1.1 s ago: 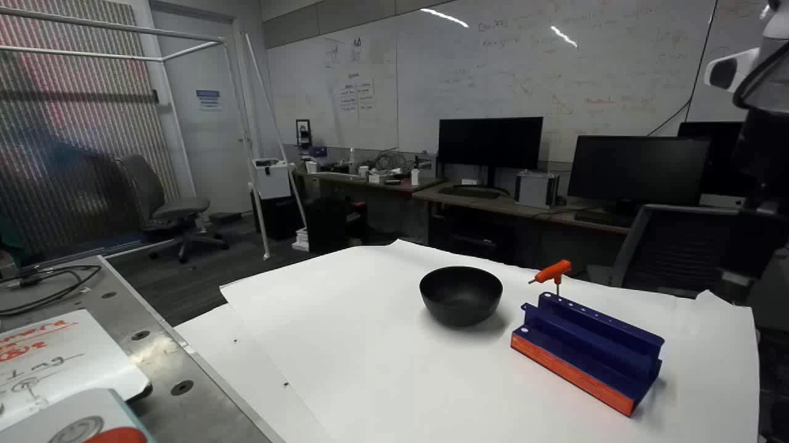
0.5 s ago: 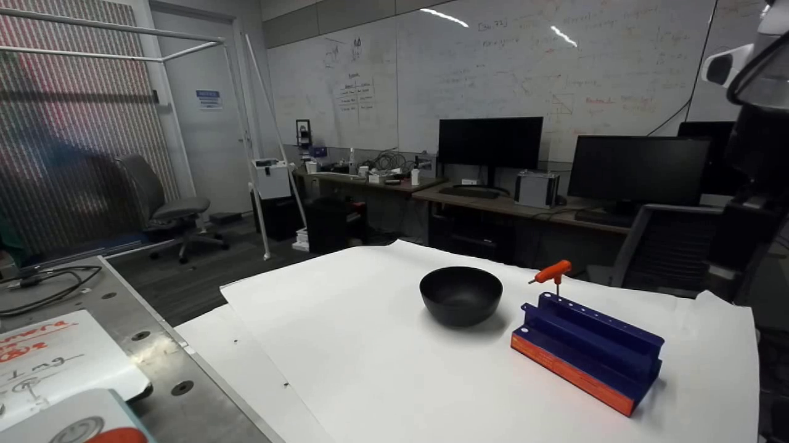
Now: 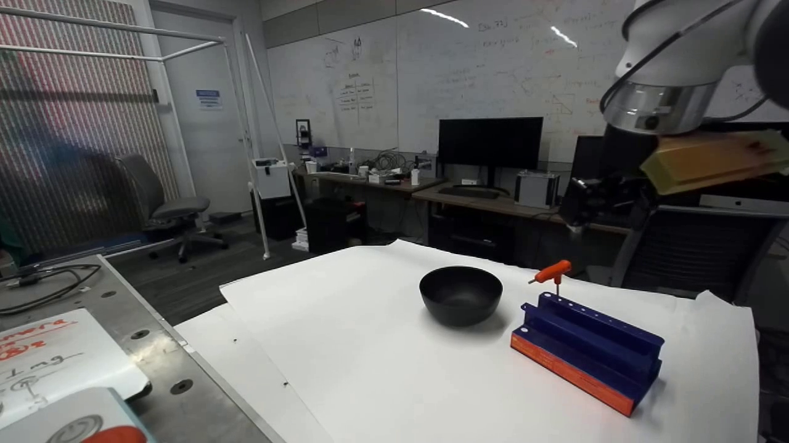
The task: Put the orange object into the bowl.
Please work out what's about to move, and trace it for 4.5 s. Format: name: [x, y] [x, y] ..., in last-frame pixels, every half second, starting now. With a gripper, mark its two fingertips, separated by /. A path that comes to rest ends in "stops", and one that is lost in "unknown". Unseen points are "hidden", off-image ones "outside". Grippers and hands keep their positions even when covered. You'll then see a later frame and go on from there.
orange T-handle hex key: [554, 278] [554, 278] [550, 278] [542, 268] [553, 233] hidden hidden hidden hidden hidden
blue and orange tool holder: [588, 351] [588, 351] [586, 351] [573, 337] stops
gripper: [630, 228]/[577, 243] [587, 253]/[532, 254] [556, 277]/[522, 275] [545, 274]/[534, 273] [558, 238]/[546, 238] [536, 206]/[524, 208] [478, 255]/[469, 259] [451, 279]/[442, 284] [455, 294]/[444, 303] [464, 301]/[445, 319]

